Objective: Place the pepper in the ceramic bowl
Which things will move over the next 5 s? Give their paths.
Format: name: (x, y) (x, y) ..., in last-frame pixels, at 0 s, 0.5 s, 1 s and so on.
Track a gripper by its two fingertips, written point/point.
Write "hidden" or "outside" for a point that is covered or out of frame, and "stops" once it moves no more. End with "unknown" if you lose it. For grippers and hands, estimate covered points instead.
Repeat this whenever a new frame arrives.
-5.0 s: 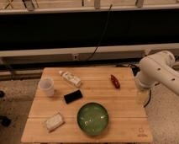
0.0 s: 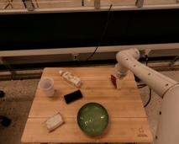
robot's right gripper: (117, 88)/(113, 73) (117, 88)/(112, 73) (117, 88)/(111, 74) (117, 88)/(111, 74) (117, 88)/(110, 74) (117, 88)/(110, 75) (118, 88)/(109, 75) (118, 88)/(109, 75) stops

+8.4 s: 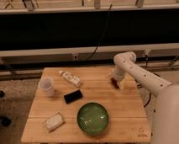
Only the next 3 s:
robot's right gripper: (120, 90)/(107, 79) (120, 90)/(106, 80) (120, 90)/(106, 80) (120, 91)/(106, 81) (121, 88)/(106, 80) (123, 86)/(107, 80) (121, 87)/(109, 83)

